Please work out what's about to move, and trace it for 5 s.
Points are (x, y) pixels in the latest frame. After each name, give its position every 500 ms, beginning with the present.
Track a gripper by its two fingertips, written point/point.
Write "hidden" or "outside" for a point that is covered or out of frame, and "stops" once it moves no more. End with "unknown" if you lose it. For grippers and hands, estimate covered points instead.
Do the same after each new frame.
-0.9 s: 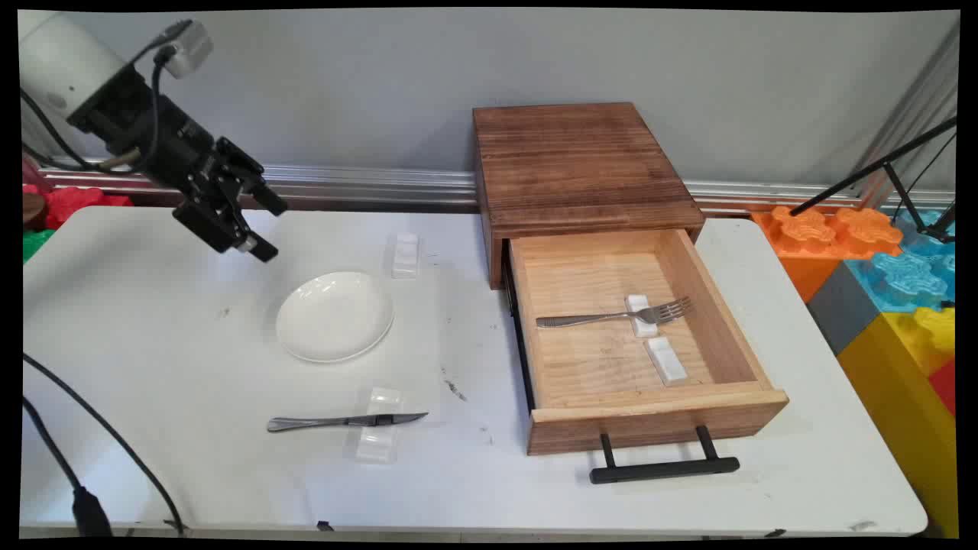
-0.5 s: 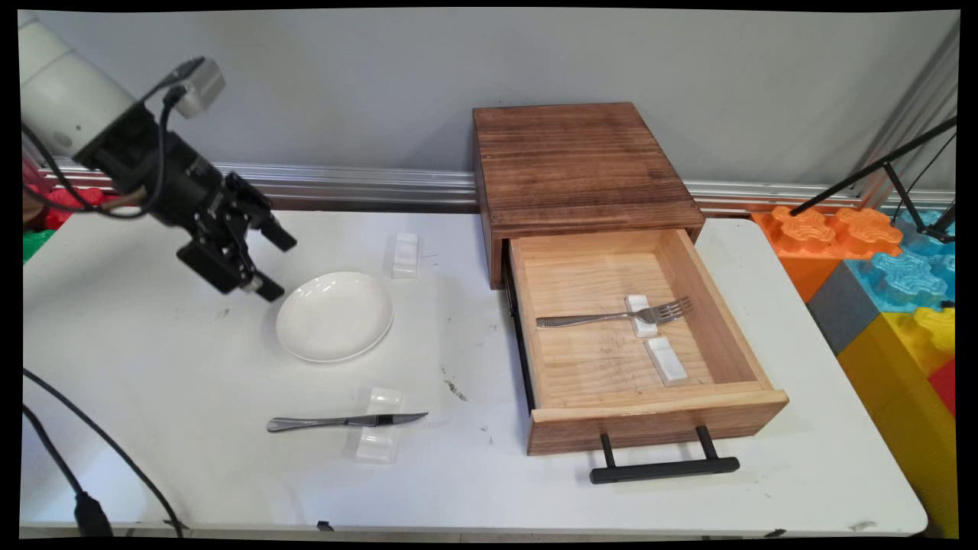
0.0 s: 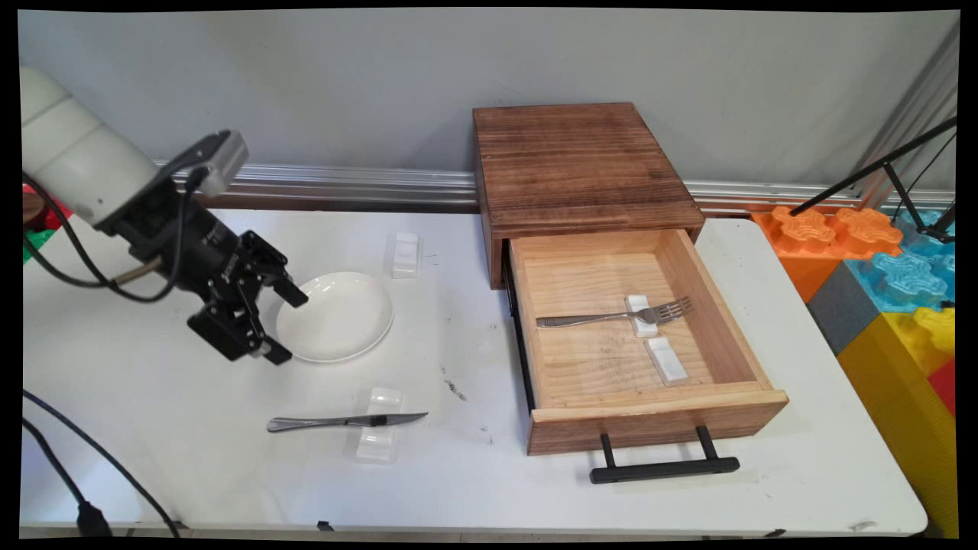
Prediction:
silver table knife: (347, 422) (347, 422) (347, 422) (347, 422) (347, 422) (347, 422) (347, 422) (347, 422) (347, 423) (349, 411) (352, 395)
black robot gripper: (286, 361)/(303, 302) (289, 393)/(308, 333) (301, 418)/(322, 355) (313, 433)/(335, 370) (317, 444)/(339, 381) (320, 452)/(343, 390) (323, 453)/(345, 391) (330, 449)/(348, 395) (338, 435)/(346, 412) (342, 419)/(347, 406) (344, 403)/(349, 390)

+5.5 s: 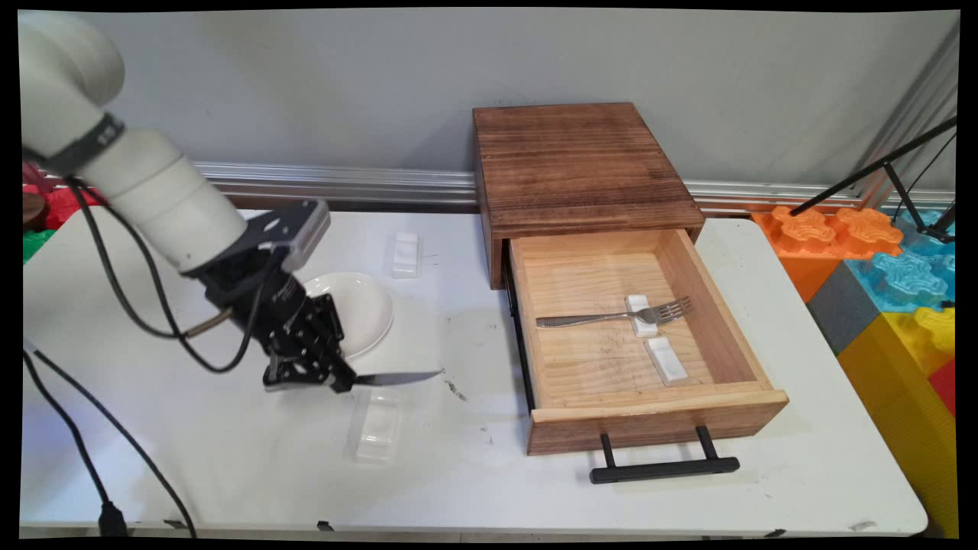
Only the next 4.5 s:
silver table knife: (355, 380) (390, 337) (449, 308) (521, 297) (572, 301) (623, 306) (648, 317) (641, 336) (634, 351) (628, 360)
black robot gripper: (345, 388)/(351, 376) (381, 346)/(387, 333) (441, 318)/(445, 306) (512, 307)/(515, 295) (563, 312)/(564, 300) (616, 317)/(616, 305) (644, 329)/(642, 317) (636, 348)/(635, 335) (630, 361)/(628, 349) (625, 369)/(623, 357)

